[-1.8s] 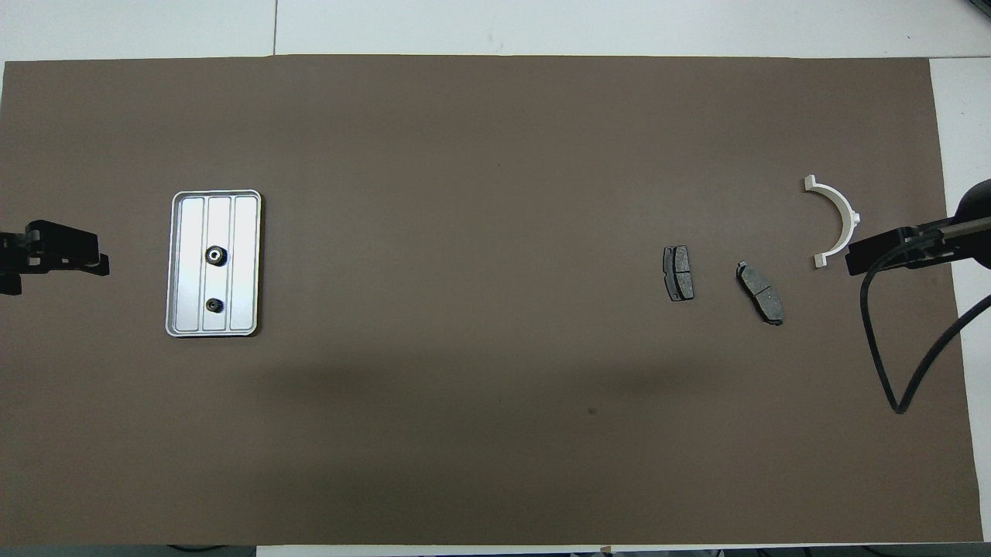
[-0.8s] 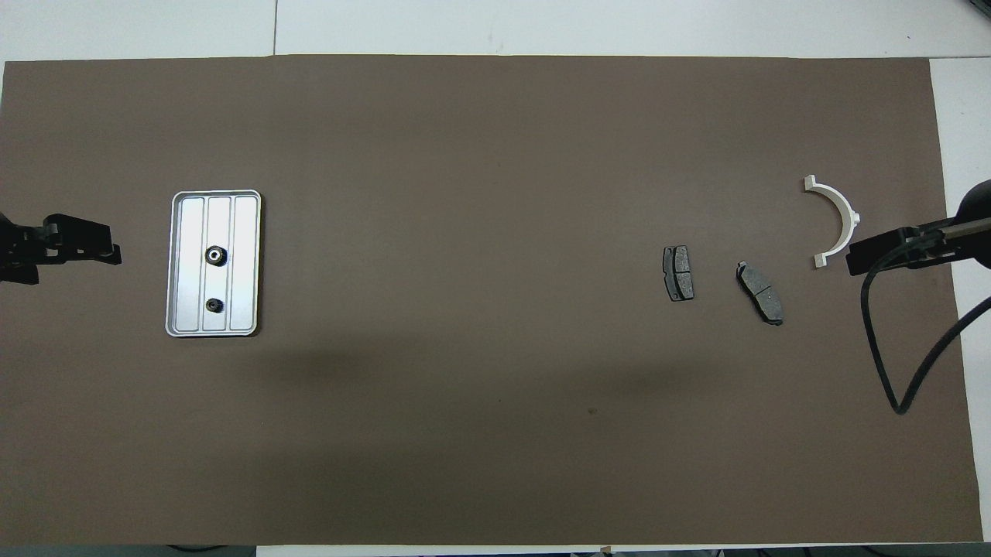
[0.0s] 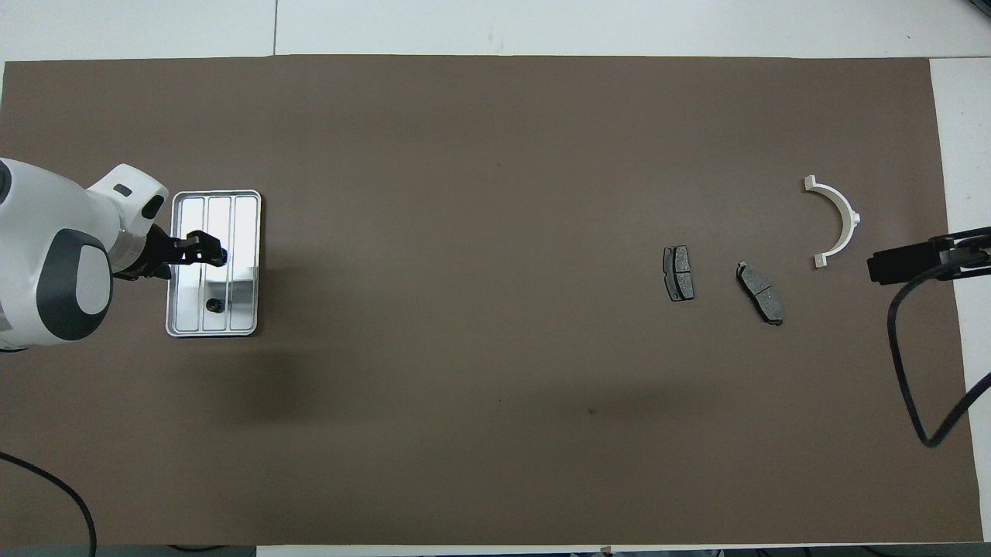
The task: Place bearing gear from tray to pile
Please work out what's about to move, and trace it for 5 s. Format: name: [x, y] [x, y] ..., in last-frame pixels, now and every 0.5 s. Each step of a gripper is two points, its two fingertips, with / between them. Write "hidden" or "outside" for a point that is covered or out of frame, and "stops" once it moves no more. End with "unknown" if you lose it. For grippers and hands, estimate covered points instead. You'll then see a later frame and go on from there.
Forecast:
larger black bearing gear: [215, 255] [215, 255] [215, 255] [259, 244] [308, 231] hidden [438, 283] [438, 283] hidden hidden hidden
robot's left gripper: [214, 257]/[164, 270] [225, 255]/[188, 265] [229, 253]/[194, 262] [223, 248]/[204, 253] [404, 240]/[385, 251] [447, 275]/[431, 285] [439, 278]/[396, 302] [229, 289]/[169, 300] [220, 297]/[185, 302] [218, 299]/[196, 303] [217, 300]/[203, 302]
robot's right gripper: [974, 253]/[878, 268] [886, 266]/[799, 286] [735, 272]/[663, 283] [649, 256]/[588, 258] [638, 255]/[579, 257] [661, 240]/[603, 241] [661, 238]/[602, 239] [574, 260]/[517, 243] [494, 285]/[442, 268] [470, 289]/[420, 272] [462, 289]/[413, 274]

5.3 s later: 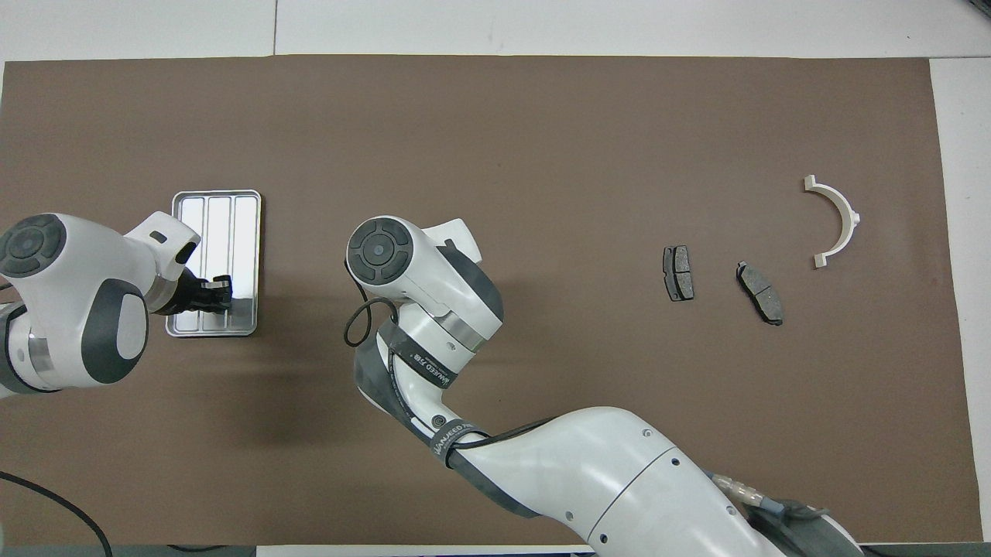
smaller black bearing gear: [218, 305] [193, 285] [186, 277] [228, 267] [328, 261] hidden hidden hidden [478, 296] [478, 296] hidden
robot's left gripper: [222, 300]/[209, 303] [183, 275]/[167, 280] [192, 270]/[176, 276] [209, 261]/[194, 268] [374, 259]/[360, 268] [483, 271]/[471, 279] [485, 284]/[474, 292] [482, 284]/[462, 297] [336, 234]/[278, 268] [131, 266]/[57, 297] [136, 260]/[65, 287]
robot's right gripper: [460, 288]/[415, 273] [452, 284]/[422, 274] [446, 281]/[428, 275] [530, 244]/[509, 238] [773, 175]/[745, 179] [801, 168]/[778, 173] [767, 185]/[747, 189] [762, 183]/[743, 188] [765, 182]/[727, 190] [649, 211]/[588, 205] [511, 274]/[456, 254]

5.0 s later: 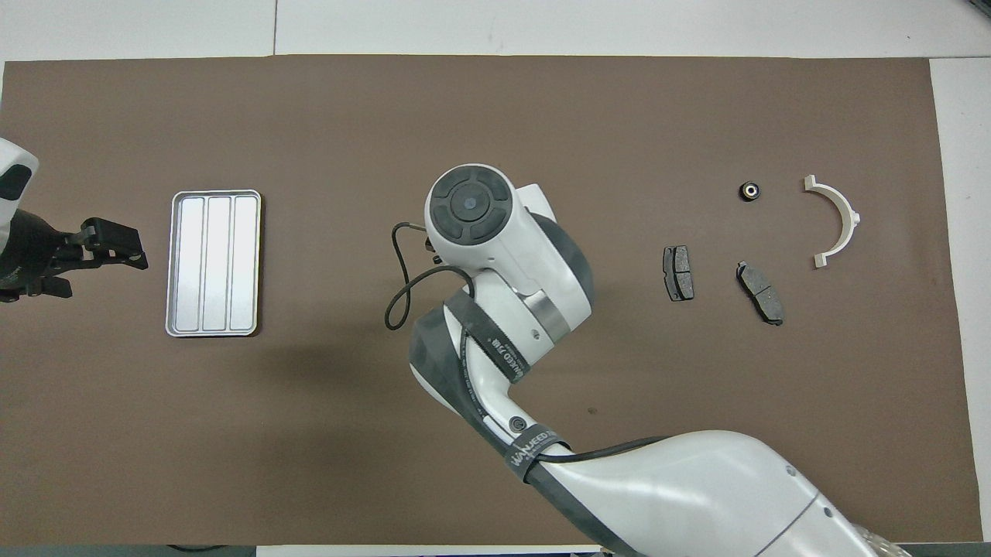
robot's left gripper: [137, 260]/[65, 287] [125, 252]/[54, 279] [134, 242]/[63, 268] [127, 246]/[55, 272] [126, 245]/[54, 272] [108, 245]/[31, 273] [81, 257]/outside [82, 258]/outside [140, 257]/[54, 278] [124, 261]/[35, 273] [118, 261]/[29, 271]
robot's right gripper: [511, 274]/[456, 254] [500, 291]/[452, 272] [507, 291]/[459, 271] [501, 291]/[465, 277] [488, 288]/[472, 282] [493, 287]/[482, 283] [619, 199]/[607, 198] [687, 180]/[676, 181] [690, 177]/[676, 180] [710, 174]/[660, 183] [724, 170]/[672, 178]

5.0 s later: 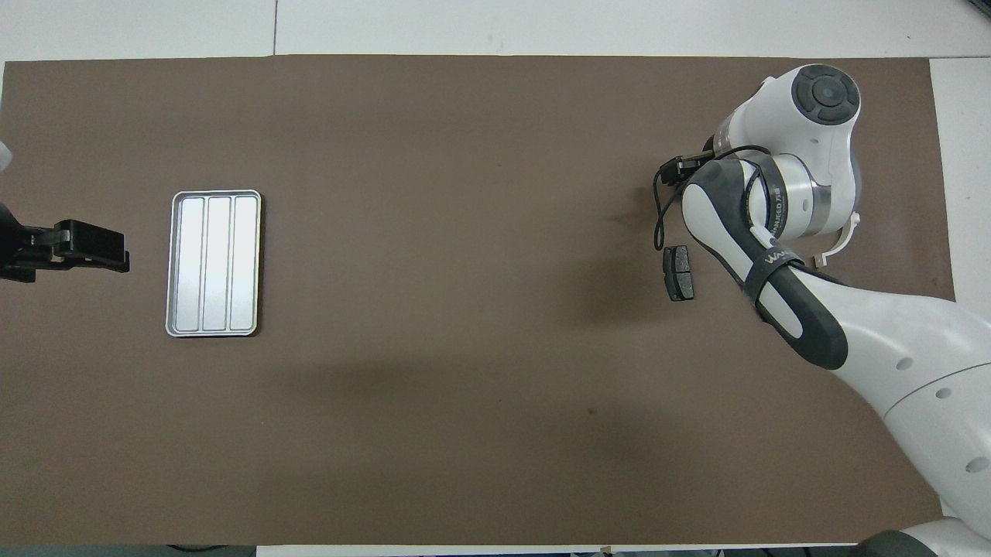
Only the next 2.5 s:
robot's right gripper: [724, 170]/[672, 178] [764, 162]/[707, 171] [870, 184]/[793, 199] [947, 252]/[860, 265] stops

